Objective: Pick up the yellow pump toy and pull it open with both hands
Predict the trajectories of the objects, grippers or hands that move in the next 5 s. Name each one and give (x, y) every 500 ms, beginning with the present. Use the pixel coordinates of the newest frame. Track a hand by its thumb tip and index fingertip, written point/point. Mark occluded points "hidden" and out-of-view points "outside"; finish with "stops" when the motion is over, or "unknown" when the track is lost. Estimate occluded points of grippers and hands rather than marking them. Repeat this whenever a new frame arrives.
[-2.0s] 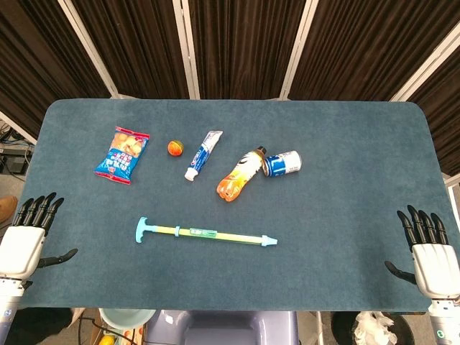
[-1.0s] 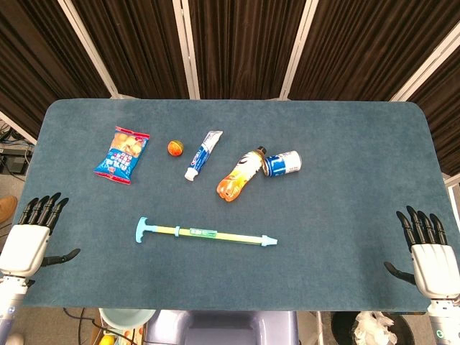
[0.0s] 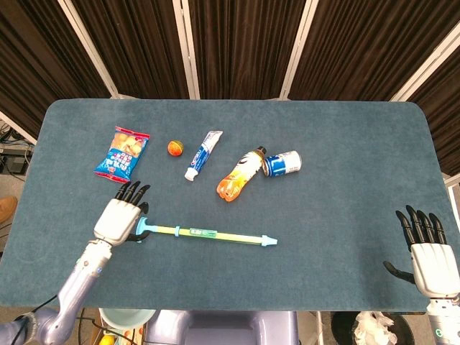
yellow and blue pump toy: (205, 234) (205, 234) (205, 234) (205, 234) (210, 216) (229, 224) (241, 230) (252, 232) (264, 233) (272, 234) (278, 232)
left hand: (149, 232)/(147, 212) (159, 232)/(156, 216) (163, 236)/(160, 221) (166, 235)/(162, 224) (176, 236)/(173, 225) (197, 244)/(195, 232) (209, 246)/(207, 234) (217, 247)/(215, 234) (226, 247)/(224, 235) (233, 248)/(231, 236) (239, 246)/(237, 234)
right hand: (383, 262)/(397, 211) (384, 261)/(397, 211) (383, 261)/(397, 211) (383, 261)/(397, 211) (383, 261)/(397, 211) (383, 261)/(397, 211) (380, 260)/(392, 213) (372, 259)/(379, 218) (342, 235)/(348, 212) (330, 229)/(336, 209) (333, 228)/(339, 210)

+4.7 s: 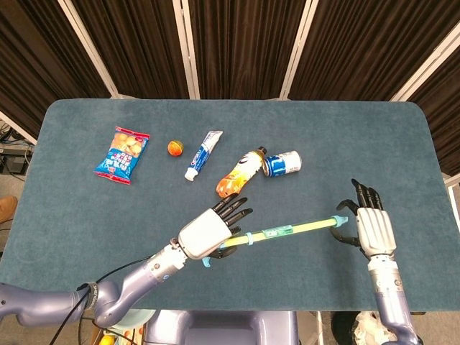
yellow and blue pump toy: (275, 233) (281, 232) (284, 232) (286, 232) (288, 231) (290, 232) (289, 231) (288, 228) (289, 226) stops
left hand: (236, 247)/(234, 234) (242, 245)/(240, 233) (245, 247)/(243, 234) (248, 248)/(246, 236) (251, 248)/(249, 236) (252, 248)/(250, 236) (243, 246)/(242, 233) (227, 243)/(224, 231) (204, 239)/(199, 228) (193, 237)/(187, 228) (188, 238)/(182, 229)
right hand: (331, 228)/(337, 209) (334, 228)/(340, 210) (334, 227)/(340, 211) (334, 226)/(340, 212) (334, 226)/(339, 210) (334, 228)/(341, 214) (336, 228)/(343, 215) (348, 225)/(356, 212) (371, 222)/(381, 211) (383, 222)/(395, 211) (392, 227)/(402, 215)

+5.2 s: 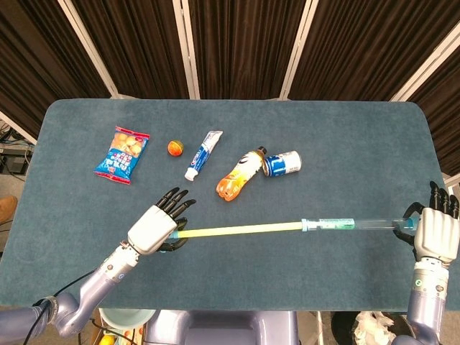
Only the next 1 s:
yellow and blue pump toy: (292, 226) (286, 221) (281, 220)
left hand: (187, 238)/(181, 229) (181, 248)/(190, 213) (155, 247)/(164, 199)
right hand: (395, 229)/(404, 218) (390, 232)/(414, 197) (379, 235)/(404, 189)

